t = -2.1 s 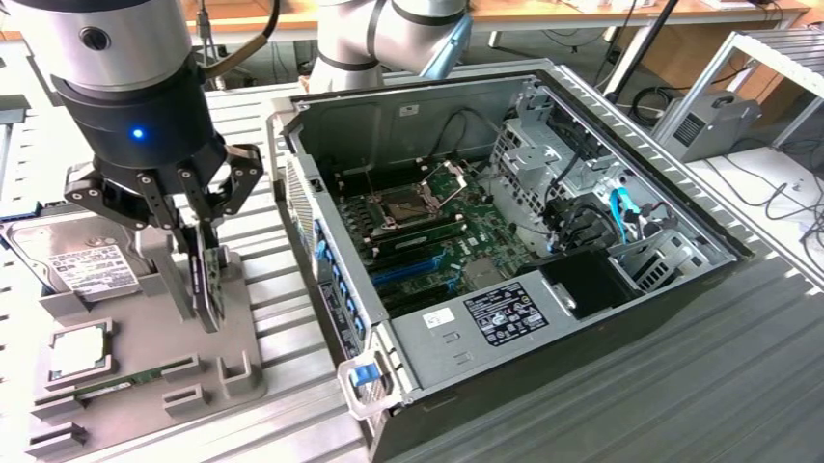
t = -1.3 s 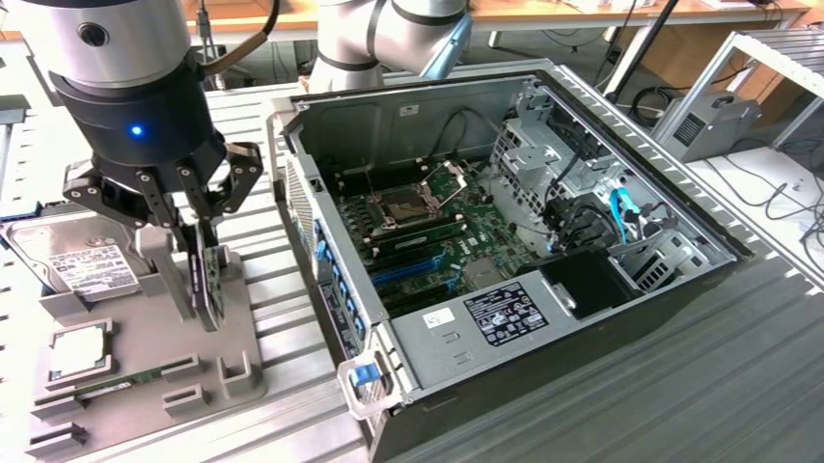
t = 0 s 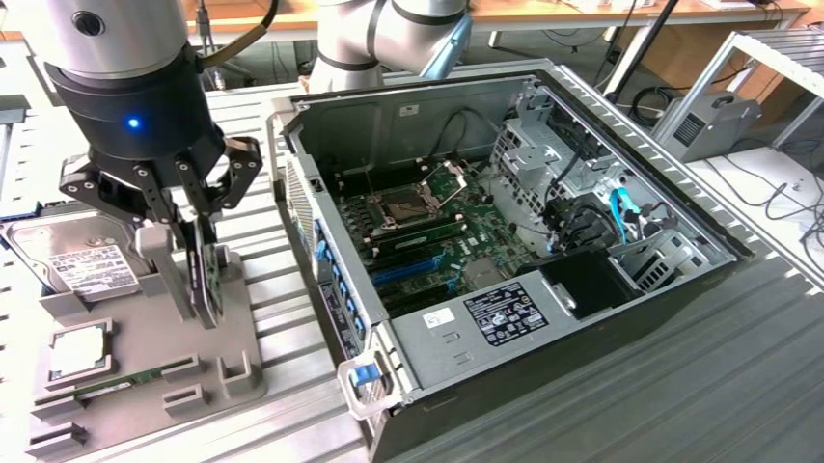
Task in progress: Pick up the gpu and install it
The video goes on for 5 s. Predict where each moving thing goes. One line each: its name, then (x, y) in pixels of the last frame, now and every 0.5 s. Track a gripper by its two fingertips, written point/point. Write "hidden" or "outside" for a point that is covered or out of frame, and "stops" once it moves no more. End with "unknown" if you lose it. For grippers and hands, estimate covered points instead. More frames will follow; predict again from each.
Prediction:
gripper: (209, 238)/(188, 242) (208, 236)/(188, 240) (208, 234)/(187, 238) (207, 232)/(186, 236) (206, 230)/(185, 233) (206, 228)/(185, 232) (205, 227)/(184, 231) stops

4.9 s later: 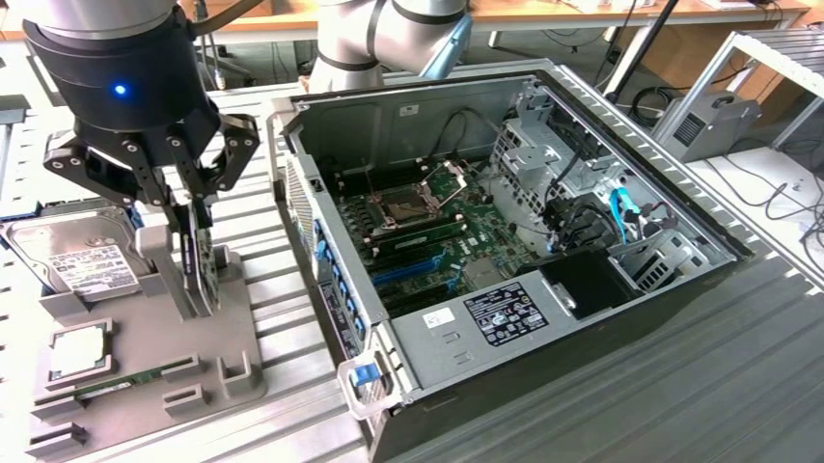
graphics card: (198, 250) (198, 249) (198, 248) (197, 246) (197, 245) (196, 243) (195, 238) (192, 227) (190, 219) (188, 212) (186, 208)
gripper: (204, 222)/(182, 226) (204, 221)/(182, 225) (203, 220)/(182, 223) (203, 218)/(181, 222) (202, 217)/(181, 221) (202, 215)/(180, 219) (201, 214)/(179, 218) (198, 203)/(175, 206) (194, 190)/(171, 194) (192, 182)/(168, 186) (191, 179)/(167, 183)

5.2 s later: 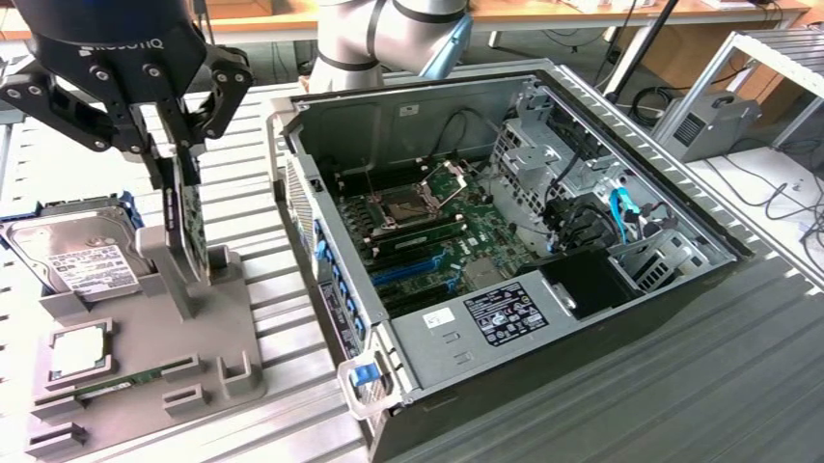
graphics card: (185, 207) (184, 204) (183, 201) (182, 198) (180, 195) (179, 192) (179, 189) (177, 186) (176, 183) (175, 179) (174, 176)
gripper: (191, 178)/(166, 182) (190, 175)/(165, 178) (189, 172)/(164, 176) (188, 169)/(163, 173) (187, 166)/(162, 169) (186, 163)/(161, 166) (185, 159)/(159, 163) (184, 156)/(158, 160) (183, 153)/(157, 157) stops

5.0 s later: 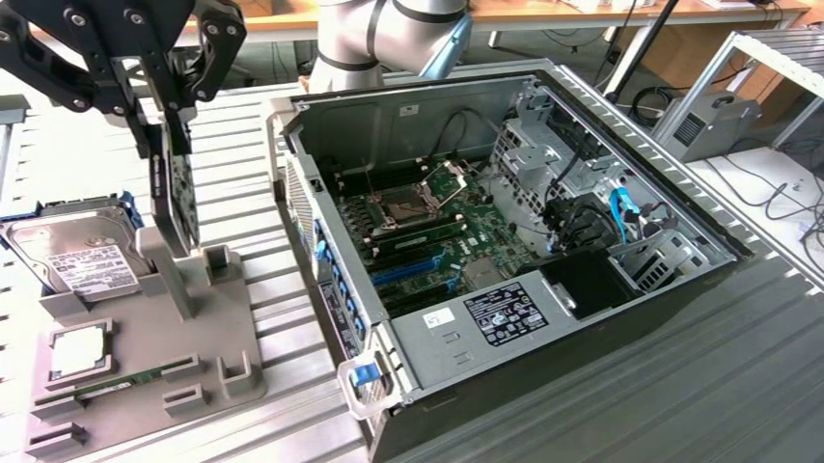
graphics card: (174, 176) (172, 174) (171, 171) (170, 168) (168, 164) (167, 161) (166, 158) stops
gripper: (181, 147)/(155, 151) (180, 145)/(154, 148) (179, 142)/(153, 145) (178, 140)/(152, 143) (177, 136)/(151, 140) (176, 133)/(149, 136) stops

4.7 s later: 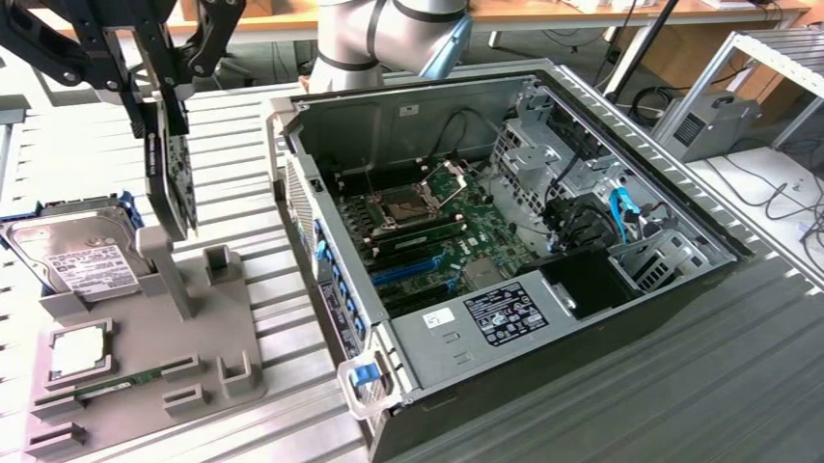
graphics card: (167, 153) (171, 154) (175, 154) (177, 154) (180, 154) (182, 154) (185, 155) (188, 156) (191, 156) stops
gripper: (178, 128)/(150, 131) (181, 128)/(154, 131) (185, 128)/(158, 131) (187, 128)/(160, 131) (189, 129)/(162, 132) (192, 130)/(165, 133) (193, 130)/(167, 133) (197, 131)/(171, 134) (199, 131)/(173, 134) stops

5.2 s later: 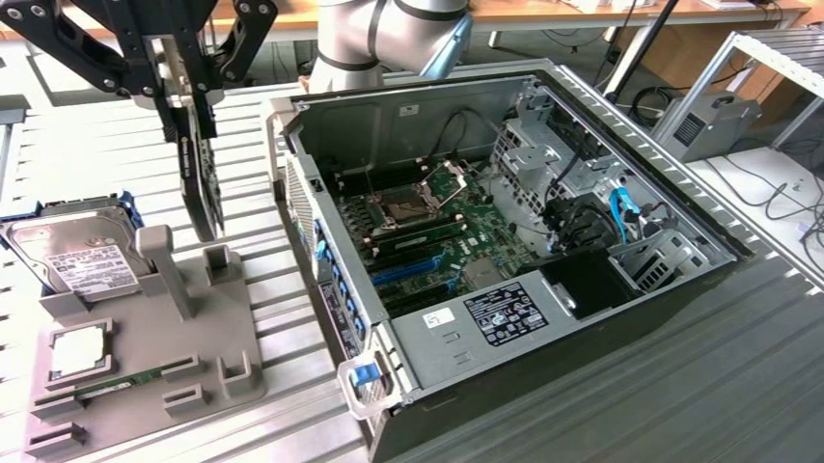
graphics card: (197, 156) (201, 156) (202, 156) (203, 156) (205, 156) (207, 156) (208, 156) (209, 156) stops
gripper: (206, 131)/(180, 134) (208, 131)/(183, 135) (210, 132)/(184, 135) (212, 132)/(186, 135) (213, 133)/(188, 136) (215, 133)/(189, 136) (216, 133)/(190, 136) (217, 134)/(192, 137) (219, 134)/(194, 137) (223, 136)/(198, 139) (225, 136)/(200, 139)

